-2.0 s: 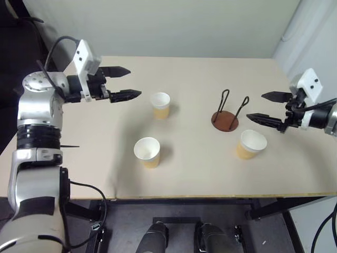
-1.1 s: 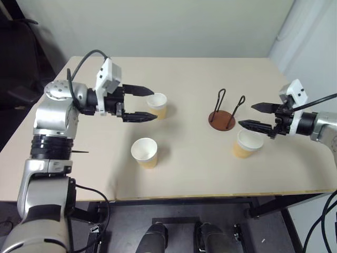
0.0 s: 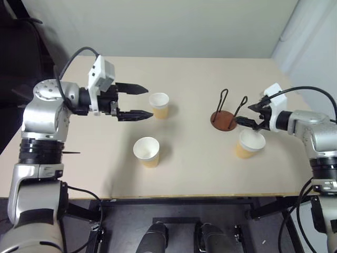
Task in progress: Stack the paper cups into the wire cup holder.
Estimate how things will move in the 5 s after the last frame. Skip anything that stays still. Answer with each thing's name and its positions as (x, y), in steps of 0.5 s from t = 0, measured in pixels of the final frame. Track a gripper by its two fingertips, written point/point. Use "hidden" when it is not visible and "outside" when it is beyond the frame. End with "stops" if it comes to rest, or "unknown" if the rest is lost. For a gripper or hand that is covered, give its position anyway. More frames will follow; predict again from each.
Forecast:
wire cup holder with wooden base: (227, 114) (227, 114) (227, 114) (220, 115) (205, 125) (201, 126) (199, 125) stops
left gripper: (149, 91)/(154, 114) (147, 91)/(153, 114) (143, 90)/(148, 113) (138, 86)/(143, 110) (137, 86)/(141, 111) (137, 86)/(141, 110) (137, 86)/(142, 110) (138, 85)/(143, 109) (137, 84)/(142, 108) (132, 83)/(140, 106) (131, 88)/(135, 112)
right gripper: (247, 107)/(233, 119) (241, 104)/(226, 115) (232, 109)/(223, 117) (224, 113)/(222, 115) (209, 123)/(207, 125) (205, 124)/(203, 127) (204, 119)/(199, 131) (210, 116)/(203, 133) (221, 107)/(213, 125) (231, 97)/(221, 116) (230, 93)/(221, 114)

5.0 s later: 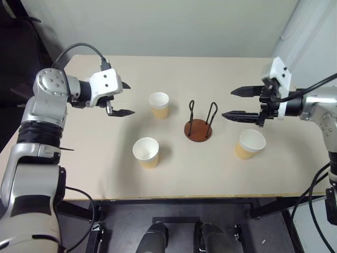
yellow and white paper cup: (159, 105) (160, 105) (161, 105) (161, 105) (161, 105) (160, 105) (160, 106) (164, 81) (180, 64) (196, 80) (201, 90)
yellow and white paper cup: (250, 144) (251, 144) (252, 144) (252, 144) (252, 144) (252, 144) (252, 144) (252, 144) (255, 144) stops
yellow and white paper cup: (146, 152) (147, 152) (148, 152) (148, 152) (148, 152) (148, 152) (148, 152) (148, 152) (151, 153) stops
left gripper: (131, 88)/(135, 112) (134, 90)/(137, 113) (138, 91)/(141, 112) (147, 93)/(149, 114) (151, 98)/(152, 118) (154, 100)/(154, 116) (155, 108)/(154, 111) (161, 87)/(161, 91) (177, 72)/(176, 76) (192, 86)/(192, 90) (197, 95)/(196, 99)
right gripper: (230, 93)/(221, 114) (233, 91)/(224, 114) (235, 91)/(226, 113) (234, 93)/(225, 114) (233, 93)/(224, 115) (233, 94)/(224, 116) (235, 93)/(226, 115) (245, 99)/(237, 122) (249, 101)/(242, 123) (252, 103)/(246, 125) (250, 104)/(245, 126)

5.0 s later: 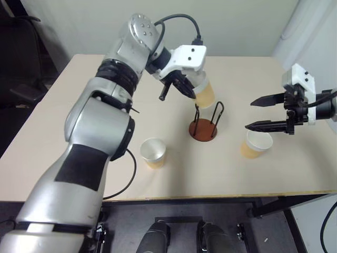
yellow and white paper cup: (201, 90) (201, 92) (200, 95) (203, 114) (203, 119) (203, 119) (200, 119) stops
yellow and white paper cup: (257, 143) (257, 143) (257, 143) (257, 143) (257, 143) (255, 143) (252, 142) (252, 142) (250, 142) (249, 140) (245, 118)
left gripper: (197, 95)/(196, 99) (196, 97)/(195, 101) (196, 100)/(195, 103) (201, 93)/(192, 112) (172, 81)/(166, 105) (165, 93)/(159, 119) (174, 117)/(164, 143) (170, 112)/(161, 140) (159, 102)/(153, 129) (147, 90)/(144, 115) (145, 87)/(143, 112)
right gripper: (250, 104)/(245, 126) (263, 82)/(256, 106) (266, 81)/(259, 105) (267, 82)/(260, 106) (257, 97)/(253, 123) (253, 116)/(251, 143) (252, 130)/(252, 155) (248, 137)/(250, 158) (250, 142)/(251, 153) (252, 140)/(251, 144) (249, 118)/(247, 123)

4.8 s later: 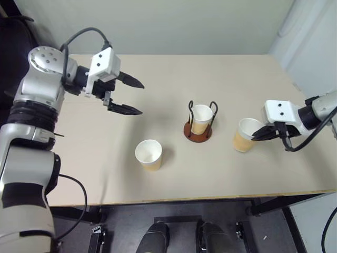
yellow and white paper cup: (249, 135) (239, 92) (211, 80) (207, 91) (203, 100) (203, 102) (200, 109) (198, 114) stops
left gripper: (145, 87)/(143, 113) (145, 86)/(143, 111) (146, 84)/(145, 110) (145, 83)/(143, 110) (143, 85)/(142, 112) (143, 86)/(142, 112) (145, 87)/(143, 114) (145, 94)/(141, 121) (145, 122)/(134, 147) (147, 128)/(136, 150) (149, 130)/(139, 151)
right gripper: (252, 135)/(251, 140) (244, 93)/(242, 98) (215, 80)/(213, 85) (211, 92)/(210, 98) (206, 101)/(205, 105) (206, 103)/(206, 108) (208, 96)/(208, 112) (217, 94)/(217, 118) (224, 93)/(223, 118) (227, 94)/(226, 119) (229, 95)/(229, 120)

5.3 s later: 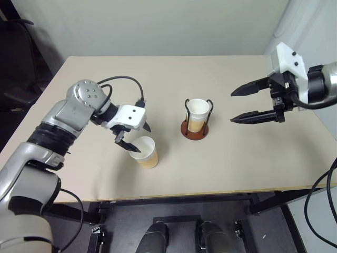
yellow and white paper cup: (197, 113) (197, 113) (199, 113) (200, 114) (202, 115) (203, 115) (204, 115) (204, 115) (203, 115) (201, 115) (199, 114)
yellow and white paper cup: (144, 152) (139, 154) (137, 128) (163, 95) (181, 89) (189, 90) (190, 92) (193, 92) (195, 97) (197, 100) (194, 101)
left gripper: (151, 132)/(141, 152) (145, 144)/(144, 147) (141, 117)/(140, 120) (166, 84)/(165, 87) (186, 77)/(185, 80) (195, 79)/(194, 82) (197, 81)/(196, 84) (199, 81)/(198, 84) (201, 87)/(200, 90) (201, 89)/(200, 92) (198, 88)/(196, 94)
right gripper: (231, 95)/(230, 120) (231, 96)/(230, 120) (234, 96)/(233, 120) (237, 95)/(238, 119) (241, 94)/(241, 119) (241, 98)/(241, 121) (242, 99)/(242, 123) (243, 100)/(242, 124) (243, 102)/(243, 125) (245, 103)/(245, 127) (246, 106)/(246, 130)

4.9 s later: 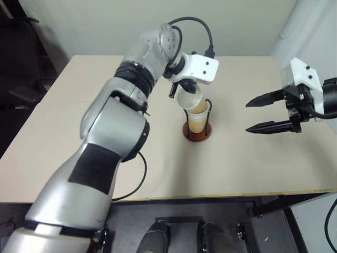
yellow and white paper cup: (193, 101) (199, 100) (202, 93) (199, 100) (202, 96) (203, 94) (199, 97) (196, 101) (194, 103) stops
left gripper: (196, 90)/(195, 93) (206, 77)/(199, 98) (209, 70)/(202, 88) (213, 77)/(206, 98) (214, 76)/(208, 95) (211, 83)/(207, 93) (206, 88)/(202, 97) (200, 93)/(197, 101) (203, 86)/(194, 105) (204, 85)/(196, 101) (194, 96)/(192, 100)
right gripper: (245, 106)/(245, 130) (247, 108)/(247, 132) (249, 109)/(250, 133) (251, 109)/(251, 133) (251, 109)/(251, 132) (252, 109)/(251, 133) (252, 111)/(251, 135) (252, 113)/(252, 136) (252, 114)/(252, 137) stops

